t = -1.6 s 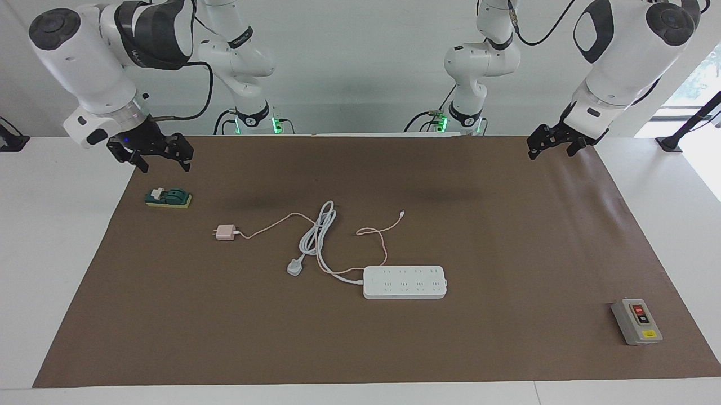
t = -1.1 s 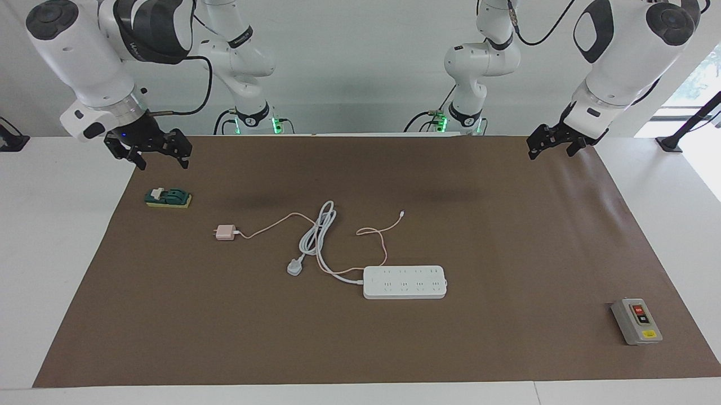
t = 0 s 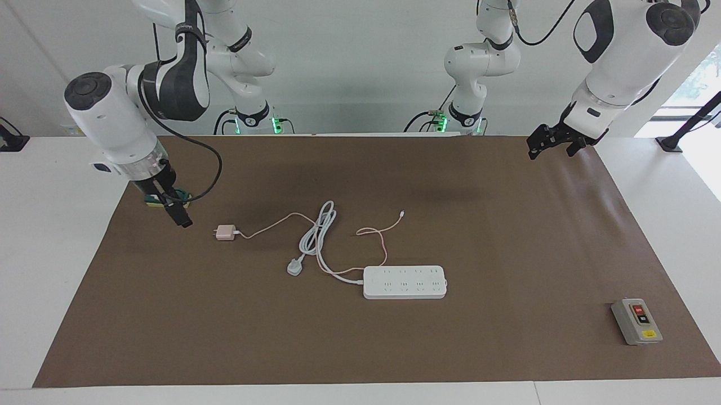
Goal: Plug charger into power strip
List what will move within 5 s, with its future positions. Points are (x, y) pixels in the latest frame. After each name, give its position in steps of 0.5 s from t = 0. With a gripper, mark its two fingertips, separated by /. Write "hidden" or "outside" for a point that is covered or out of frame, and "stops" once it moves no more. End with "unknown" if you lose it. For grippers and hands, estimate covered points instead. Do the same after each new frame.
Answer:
robot's right gripper: (175, 200)/(188, 225) (201, 211)/(200, 240) (205, 219)/(202, 248) (218, 224)/(215, 252) (224, 218)/(220, 244) (221, 222)/(215, 247) (228, 221)/(223, 247) (228, 221)/(223, 247) (228, 222)/(224, 247) (226, 229)/(225, 241) (218, 231)/(217, 244)

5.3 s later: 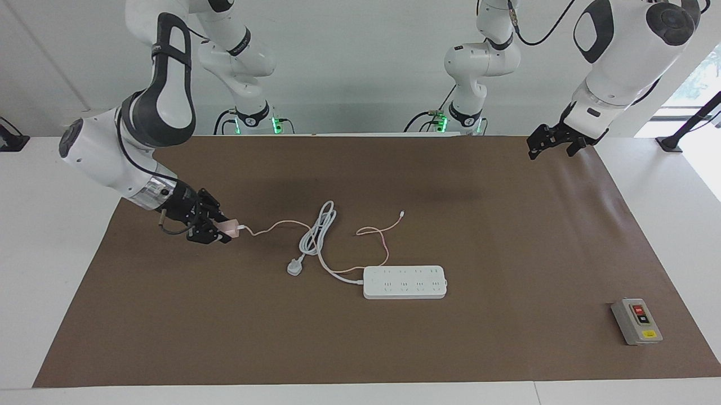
pink charger with cable: (229, 228) (308, 211) (347, 208) (371, 224) (384, 230) (389, 230) (393, 228) stops
robot's left gripper: (534, 156)/(569, 152) (521, 155)/(554, 154) (507, 158)/(531, 167) (492, 163)/(501, 177) (483, 184)/(479, 197) (464, 206)/(456, 222) (436, 216)/(431, 231) (423, 214)/(418, 230) (414, 214)/(411, 232) (407, 218)/(404, 236) (400, 216)/(398, 235)
robot's right gripper: (231, 226)/(230, 240) (310, 209)/(311, 223) (343, 204)/(345, 218) (373, 219)/(374, 234) (380, 227)/(381, 242) (382, 226)/(383, 241) (387, 225)/(389, 239) stops

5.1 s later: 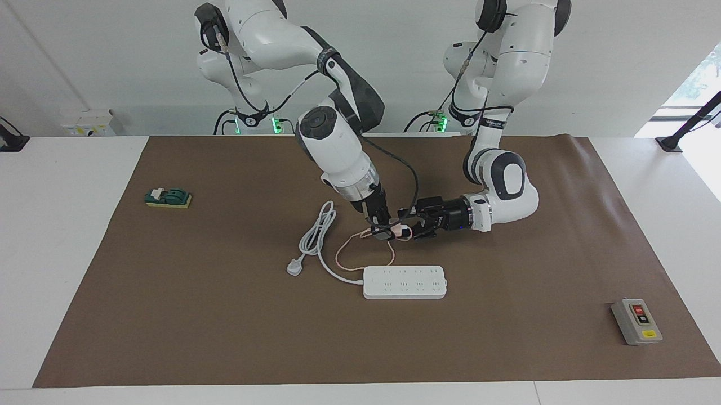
pink charger with cable: (395, 228) (395, 228) (396, 229) (396, 230) (397, 224) (405, 217) (419, 224) (419, 241) (432, 259) (437, 264) (436, 264)
robot's left gripper: (400, 217)/(398, 235) (394, 219)/(393, 232) (392, 226)/(392, 226) (392, 226)/(392, 226) (394, 223)/(394, 223) (407, 216)/(408, 217) (425, 220)/(425, 221) (422, 243)/(422, 244) (440, 262)/(440, 262) stops
robot's right gripper: (389, 224)/(391, 238) (389, 224)/(391, 238) (389, 224)/(391, 238) (389, 221)/(391, 240) (366, 221)/(367, 251) (315, 223)/(321, 252) (273, 214)/(288, 238) (217, 205)/(245, 217) (187, 192)/(223, 193) (185, 179)/(221, 178) (172, 175)/(209, 176)

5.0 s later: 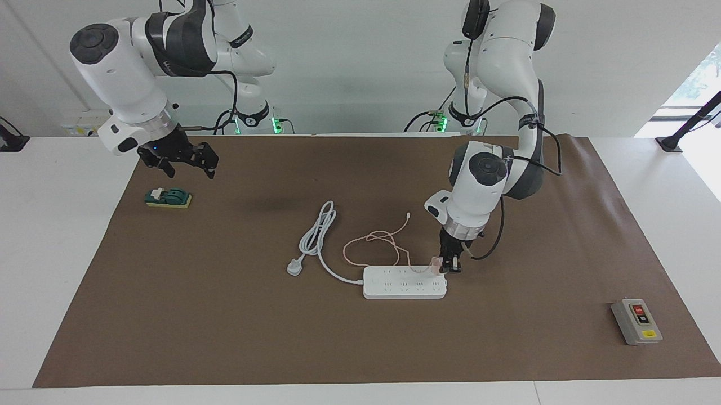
robot's left gripper: (443, 266)/(443, 267) (438, 264)/(438, 265) (440, 265)/(440, 265) (439, 265)/(440, 266) (440, 265)/(440, 266) (439, 266)/(440, 267) (439, 268)/(439, 269) (439, 269)/(439, 269) (439, 267)/(440, 271) (434, 250)/(443, 281) (437, 227)/(455, 258)

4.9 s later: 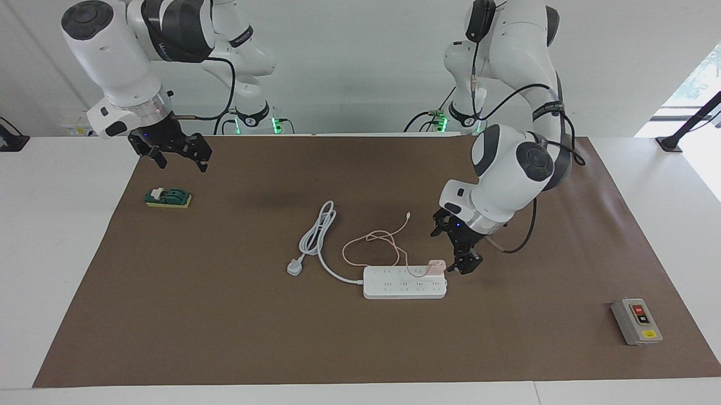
robot's left gripper: (436, 236)/(452, 267) (460, 193)/(485, 222) (481, 160)/(517, 176) (502, 151)/(539, 151) (511, 141)/(546, 138) (527, 143)/(562, 139) (533, 146)/(568, 139) (538, 144)/(572, 137) (537, 146)/(571, 138) (529, 143)/(563, 136) (523, 145)/(558, 140)

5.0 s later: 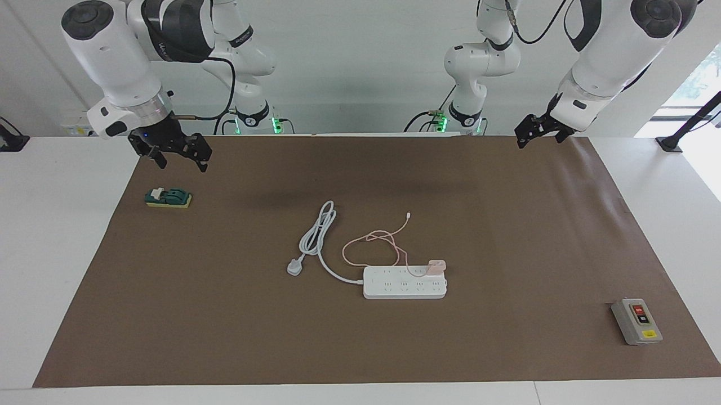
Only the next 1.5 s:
robot's left gripper: (522, 145)/(558, 139) (523, 149)/(559, 145) (525, 150)/(561, 148) (527, 153)/(565, 152)

